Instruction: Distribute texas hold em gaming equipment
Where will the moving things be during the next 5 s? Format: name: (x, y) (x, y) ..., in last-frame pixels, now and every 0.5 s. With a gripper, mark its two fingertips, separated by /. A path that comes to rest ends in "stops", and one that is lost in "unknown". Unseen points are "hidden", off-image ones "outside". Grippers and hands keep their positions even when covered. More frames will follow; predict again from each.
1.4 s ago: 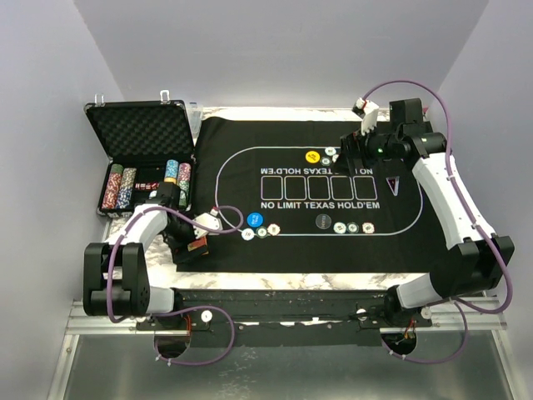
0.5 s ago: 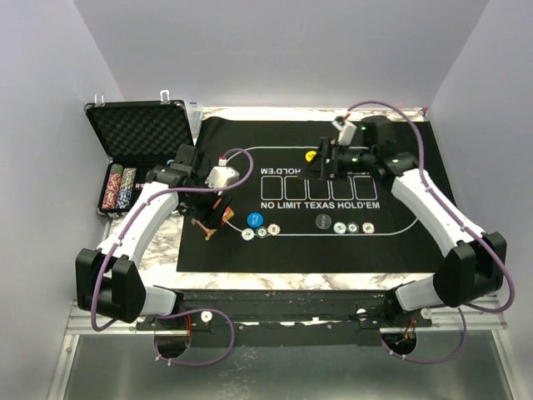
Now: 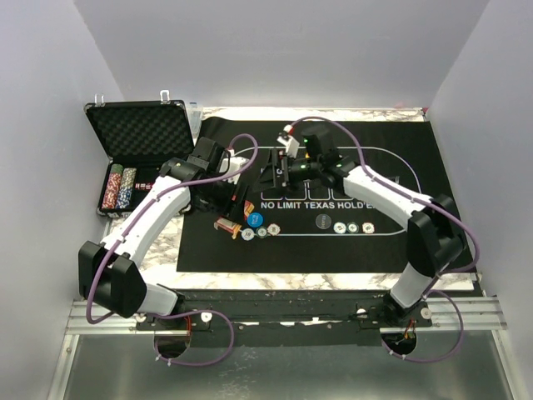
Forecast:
red playing card box: (234, 217) (237, 218) (240, 219) (243, 220) (248, 223) (251, 225) (249, 220) (240, 210) (234, 208) (232, 207) (238, 184)
left gripper: (230, 219)/(237, 212) (231, 214)/(235, 212) (233, 210)/(233, 212) (236, 209)/(234, 214) (241, 216)/(239, 220) (245, 221)/(242, 224) (242, 218)/(240, 220) (234, 207)/(232, 211) (227, 206)/(226, 209) (226, 205)/(224, 208) (234, 185)/(232, 189)
right gripper: (260, 176)/(254, 191) (253, 189)/(252, 200) (247, 203)/(250, 209) (245, 212)/(249, 215) (248, 216)/(252, 218) (251, 216)/(254, 218) (247, 208)/(251, 211) (247, 207)/(251, 210) (254, 204)/(260, 208) (257, 198)/(262, 203) (251, 190)/(257, 194)

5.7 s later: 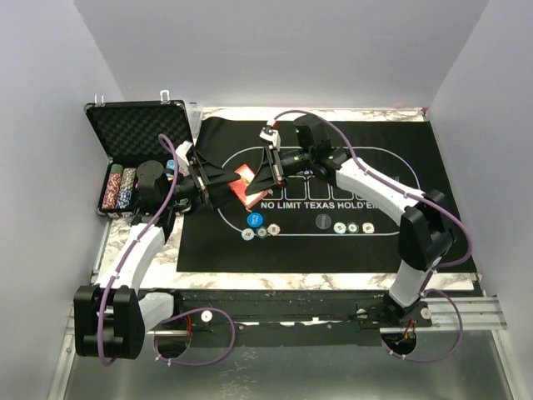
red playing card box: (247, 186) (265, 198) (274, 208) (281, 222) (281, 227) (274, 232) (270, 226) (261, 214) (256, 207) (253, 200) (252, 201)
left gripper: (241, 176)/(232, 193) (236, 176)/(230, 196) (234, 180)/(227, 195) (236, 193)/(229, 205) (246, 211)/(242, 222) (264, 219)/(257, 228) (267, 223)/(262, 226) (260, 214)/(256, 217) (256, 206)/(253, 209) (253, 200)/(250, 203) (253, 200)/(249, 203)
right gripper: (246, 193)/(250, 194) (264, 205)/(268, 206) (274, 216)/(278, 217) (282, 229)/(286, 230) (283, 234)/(286, 235) (277, 239)/(280, 239) (273, 234)/(276, 234) (266, 219)/(270, 220) (260, 210)/(264, 212) (254, 204)/(258, 207) (252, 205)/(257, 208)

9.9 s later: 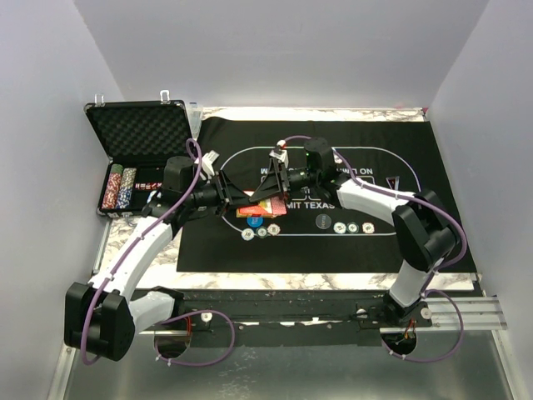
red playing card box: (255, 204) (252, 202) (251, 202) (251, 201) (251, 203) (260, 208) (262, 209) (265, 212) (265, 212) (263, 212) (259, 216)
left gripper: (255, 201)/(252, 205) (254, 199)/(251, 203) (257, 199)/(253, 202) (252, 191)/(248, 196) (240, 176)/(235, 185) (246, 207)/(239, 227) (258, 208)/(253, 232) (266, 209)/(263, 232) (266, 209)/(263, 230) (264, 210)/(262, 228) (261, 213)/(257, 230)
right gripper: (249, 200)/(254, 203) (247, 198)/(252, 202) (257, 200)/(261, 202) (260, 205)/(264, 207) (261, 208)/(266, 209) (269, 213)/(273, 215) (271, 213)/(276, 215) (273, 213)/(277, 216) (273, 213)/(277, 216) (273, 212)/(278, 216) (273, 208)/(278, 214)

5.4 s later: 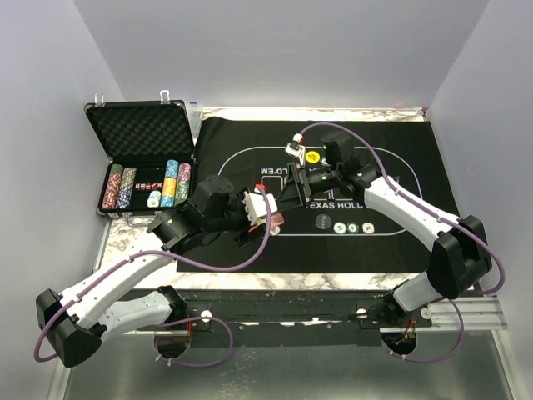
red playing card box: (257, 218) (256, 217) (254, 215) (251, 213) (249, 212) (244, 208) (237, 203) (213, 192) (202, 196) (201, 198) (201, 204)
red-backed playing card: (267, 215) (266, 213) (267, 212) (270, 210) (271, 208) (275, 201) (283, 188) (287, 192) (263, 244) (253, 247) (253, 251)
red-backed playing card: hidden hidden hidden hidden hidden hidden (248, 198) (221, 185) (211, 187) (208, 188) (209, 193)
left gripper: (259, 215)/(254, 233) (258, 213)/(253, 231) (257, 212)/(252, 230) (253, 210)/(249, 228) (252, 209)/(248, 227) (247, 205)/(243, 223) (238, 199)/(235, 218) (217, 189)/(214, 208) (207, 192)/(205, 212) (205, 195)/(203, 215) (206, 200)/(204, 220)
right gripper: (272, 205)/(277, 212) (271, 204)/(276, 211) (271, 208)/(275, 213) (273, 208)/(277, 210) (275, 207)/(279, 209) (281, 201)/(284, 203) (289, 188)/(292, 190) (292, 193)/(296, 195) (268, 242)/(271, 243) (256, 246)/(259, 247) (257, 247)/(264, 247)

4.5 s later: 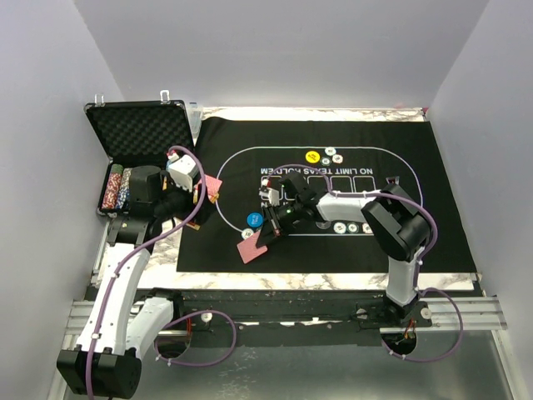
red playing card box: (201, 198) (201, 204) (210, 212) (233, 220) (236, 219) (236, 219) (235, 218) (231, 213) (226, 208) stops
red-backed playing card: (208, 188) (209, 193) (218, 205) (241, 216) (248, 214) (252, 214) (264, 206) (277, 181) (287, 158) (288, 155) (289, 152)
left gripper: (205, 195)/(203, 215) (206, 200)/(204, 220) (214, 208)/(210, 227) (236, 217)/(229, 234) (238, 216)/(231, 233) (238, 216)/(231, 233) (237, 215)/(230, 232) (233, 210)/(227, 228) (228, 205)/(223, 224) stops
right gripper: (256, 246)/(259, 247) (257, 247)/(264, 247) (263, 219)/(270, 225) (262, 198)/(265, 210) (252, 209)/(257, 216) (254, 212)/(259, 215) (266, 208)/(270, 209) (279, 182)/(283, 183) (289, 158)/(292, 160) (289, 155)/(293, 157) (291, 151)/(296, 156)

